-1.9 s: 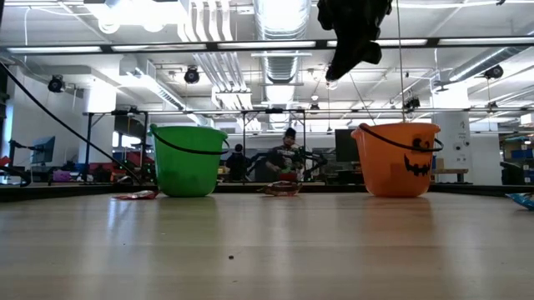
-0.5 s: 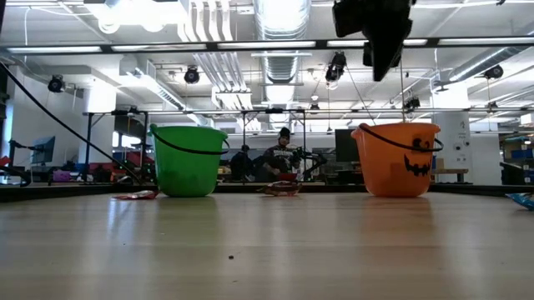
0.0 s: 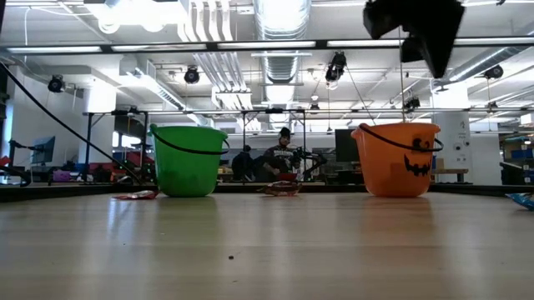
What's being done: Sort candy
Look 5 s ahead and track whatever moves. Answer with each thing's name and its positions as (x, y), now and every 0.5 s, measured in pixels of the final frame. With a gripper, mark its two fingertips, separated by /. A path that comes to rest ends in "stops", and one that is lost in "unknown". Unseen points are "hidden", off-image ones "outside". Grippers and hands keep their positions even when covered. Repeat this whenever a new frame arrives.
robot's right gripper: (440, 76)/(440, 76) (485, 110)/(484, 110) (513, 133)/(513, 133) (520, 146)/(520, 147) (526, 155)/(526, 155) (532, 168)/(532, 168) (523, 165)/(522, 165) outside outside (469, 83)/(469, 83) (475, 91)/(475, 91)

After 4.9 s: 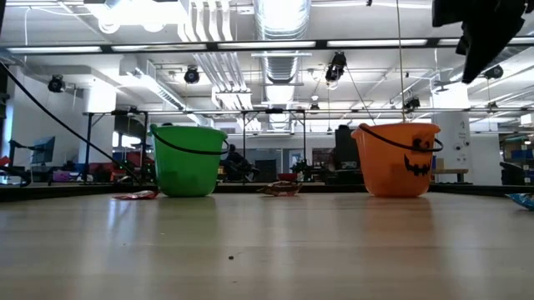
robot's right gripper: (467, 82)/(467, 83) (472, 92)/(472, 92) (518, 80)/(517, 80) (527, 69)/(526, 70) (508, 83)/(507, 84) (506, 83)/(505, 84) (520, 88)/(519, 88) (513, 91)/(512, 91) stops

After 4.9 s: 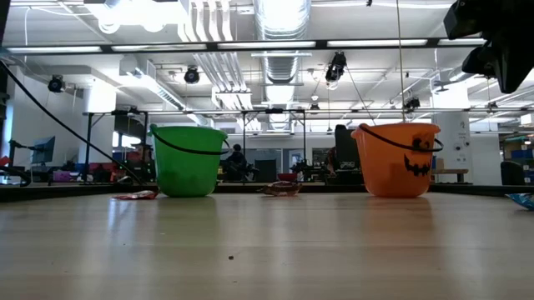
robot's left gripper: outside outside outside (233, 7)/(233, 7) (238, 12)/(238, 12) outside outside outside outside stops
robot's right gripper: (513, 90)/(512, 90) (489, 96)/(489, 97) (499, 103)/(499, 103) (499, 104)/(499, 104) (501, 108)/(500, 108) (510, 120)/(505, 122) (520, 112)/(506, 121) outside outside outside outside

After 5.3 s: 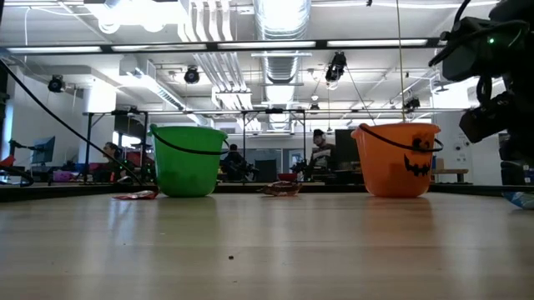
blue and white candy bar: (524, 200) (530, 197) (518, 163) (511, 149) (502, 139) (474, 118) (420, 69) (364, 23) (337, 7) (324, 2) (310, 2)
robot's right gripper: outside outside outside outside (531, 139)/(531, 139) (499, 122)/(499, 122) (431, 77)/(431, 77) (363, 26)/(363, 26) (336, 4)/(336, 4) outside outside

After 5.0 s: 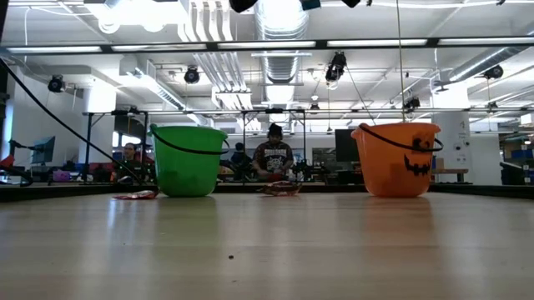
blue and white candy bar: (310, 2) (304, 1) (299, 0) (279, 9) (241, 32) (214, 57) (187, 82) hidden hidden hidden hidden
robot's left gripper: outside outside outside outside (236, 36)/(236, 36) (206, 67)/(206, 67) (185, 81)/(185, 80) (182, 83)/(185, 79) (190, 75)/(191, 67) (182, 53)/(181, 43) (182, 48)/(179, 38)
robot's right gripper: outside outside outside outside outside/(309, 11) (318, 8)/(319, 20) (326, 16)/(327, 26) (326, 14)/(326, 27) (299, 29)/(304, 39) (287, 88)/(293, 92) (263, 97)/(271, 100)

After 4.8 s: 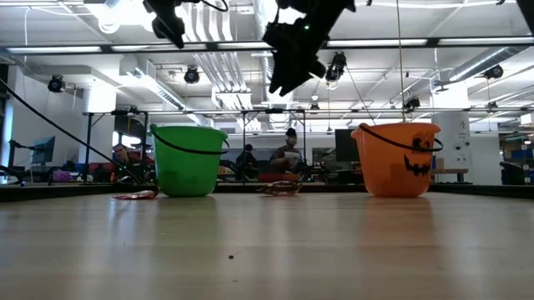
brown wrapped candy: (280, 188) (280, 188) (280, 188) (280, 188) (280, 188) (280, 188) (281, 189) (282, 186) (289, 164) (303, 115) (317, 66)
robot's right gripper: (272, 92)/(280, 95) (267, 121)/(276, 124) (268, 147)/(278, 151) (272, 158)/(280, 161) (280, 173)/(288, 176) (281, 177)/(287, 178) (283, 189)/(288, 190) (289, 190)/(289, 190) (291, 167)/(291, 167) (300, 118)/(300, 118) (318, 75)/(318, 75)

